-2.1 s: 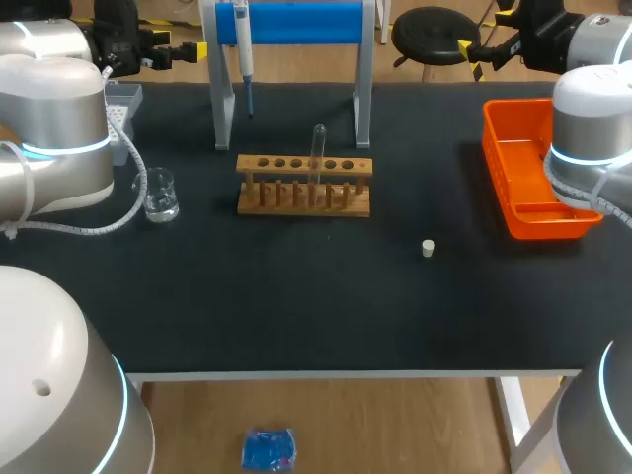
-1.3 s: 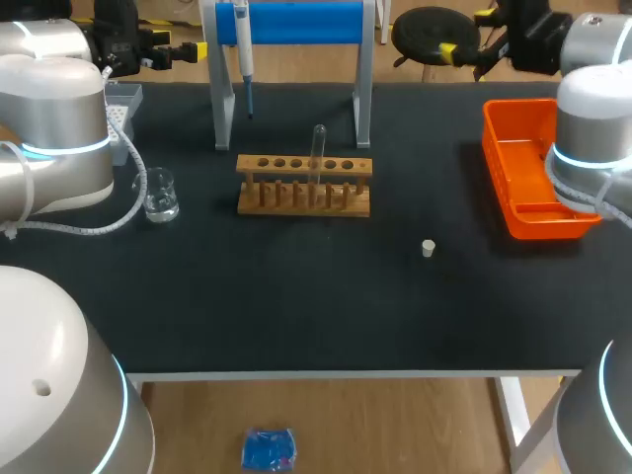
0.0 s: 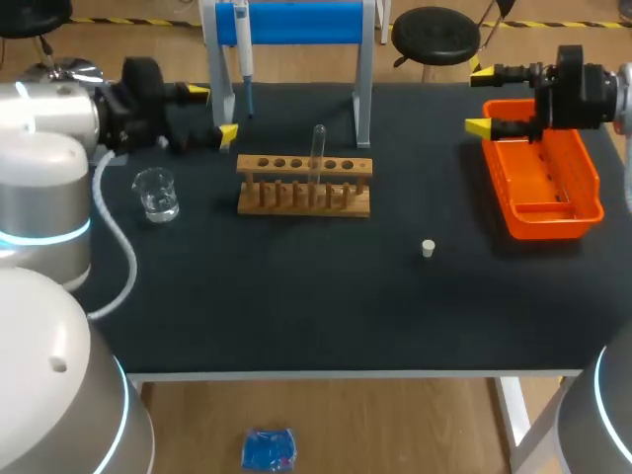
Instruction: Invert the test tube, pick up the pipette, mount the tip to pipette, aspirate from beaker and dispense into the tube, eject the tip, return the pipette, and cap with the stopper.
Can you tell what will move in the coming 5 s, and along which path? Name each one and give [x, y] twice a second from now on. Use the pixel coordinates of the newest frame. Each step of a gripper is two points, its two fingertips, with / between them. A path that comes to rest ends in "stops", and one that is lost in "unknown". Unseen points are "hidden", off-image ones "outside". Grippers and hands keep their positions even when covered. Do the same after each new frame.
robot's left gripper: [209, 98]/[234, 129] [208, 123]/[229, 154] stops
robot's right gripper: [462, 122]/[465, 83] [462, 122]/[465, 83] [459, 128]/[460, 88] [400, 141]/[395, 102] [339, 154]/[331, 119] [312, 170]/[304, 136] [307, 159]/[304, 145] [304, 157]/[302, 147] [303, 170]/[298, 135] [301, 160]/[298, 143] [301, 152]/[301, 144]

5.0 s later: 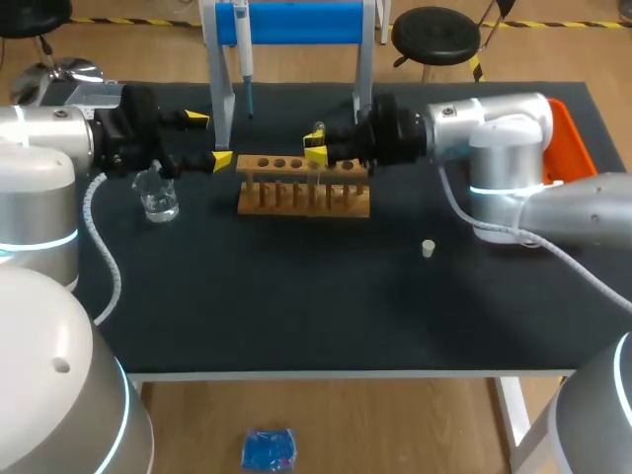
clear glass test tube: [315, 163] [314, 158] [312, 153] [311, 147] [313, 139] [315, 130] [318, 121] [321, 116] stops
robot's right gripper: [301, 152]/[301, 144] [300, 148]/[299, 140] [297, 144]/[296, 136] [295, 135]/[294, 127] [297, 125]/[296, 117] [299, 115]/[298, 108] [300, 101]/[299, 93] [303, 99]/[302, 91] [305, 89]/[304, 84] [300, 80]/[299, 82] [302, 78]/[302, 83]

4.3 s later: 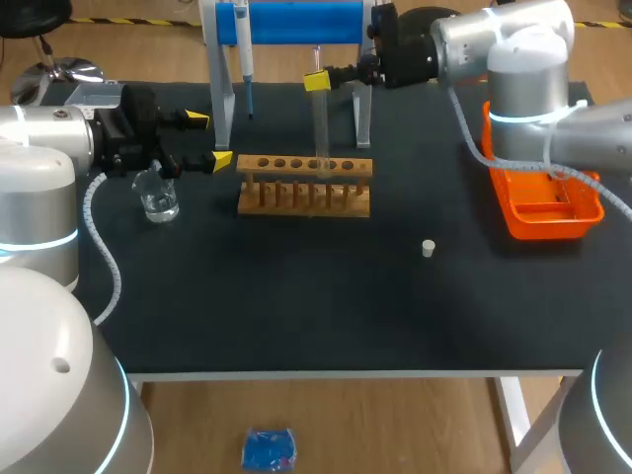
clear glass test tube: [321, 113] [323, 114] [324, 116] [326, 119] [325, 128] stops
robot's left gripper: [209, 122]/[230, 153] [209, 122]/[230, 153] [209, 122]/[230, 153] [209, 122]/[230, 153] [209, 122]/[230, 153] [211, 120]/[231, 152] [220, 105]/[236, 155] [218, 104]/[230, 160] [253, 120]/[255, 170] [281, 127]/[280, 167] [323, 127]/[320, 169]
robot's right gripper: [301, 83]/[300, 82] [300, 79]/[299, 82] [303, 81]/[303, 89] [307, 87]/[307, 96] [305, 97]/[304, 107] stops

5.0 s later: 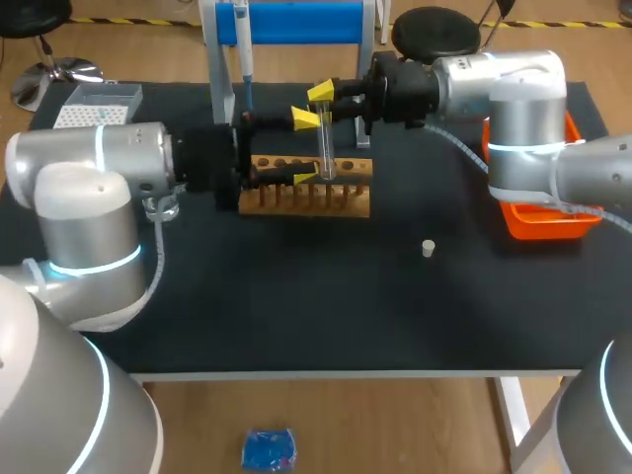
robot's left gripper: [323, 127]/[320, 169] [340, 126]/[335, 169] [340, 128]/[336, 167] [339, 142]/[338, 154] stops
robot's right gripper: [305, 97]/[304, 107] [305, 97]/[304, 107] [305, 97]/[304, 107] [304, 97]/[304, 106] [305, 94]/[304, 110] [305, 80]/[304, 123] [360, 95]/[353, 119] [370, 113]/[367, 112] [379, 167]/[375, 140] [382, 171]/[376, 134] [382, 166]/[378, 131]

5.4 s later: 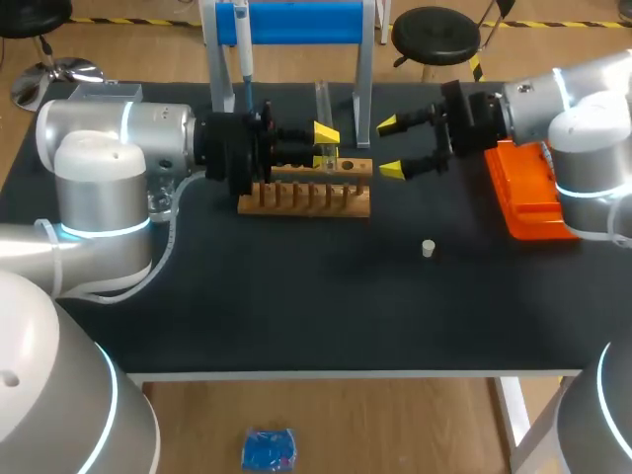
clear glass test tube: [326, 127] [329, 112] [330, 110] [327, 114] [320, 120] [313, 122] [312, 119] [314, 118] [314, 120] [313, 124] [313, 129]
robot's left gripper: [340, 143]/[339, 152] [341, 104]/[340, 117] [347, 95]/[345, 108] [342, 87]/[340, 97] [330, 92]/[330, 101] [323, 84]/[323, 91] [323, 83]/[326, 90] [323, 84]/[326, 91] [322, 85]/[325, 93] [321, 91]/[324, 99] [319, 101]/[322, 108]

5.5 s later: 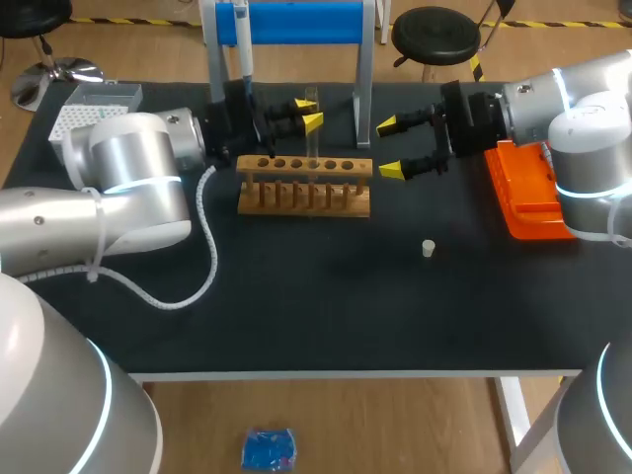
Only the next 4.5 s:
clear glass test tube: [312, 135] [312, 140] [311, 144] [311, 149] [312, 151] stops
robot's left gripper: [319, 107]/[322, 115] [318, 113]/[322, 120] [319, 119]/[322, 125] [316, 122]/[319, 128] [318, 122]/[322, 129] [316, 117]/[327, 140] [298, 94]/[304, 132] [220, 90]/[226, 128] [192, 82]/[201, 120] [85, 75]/[111, 98]

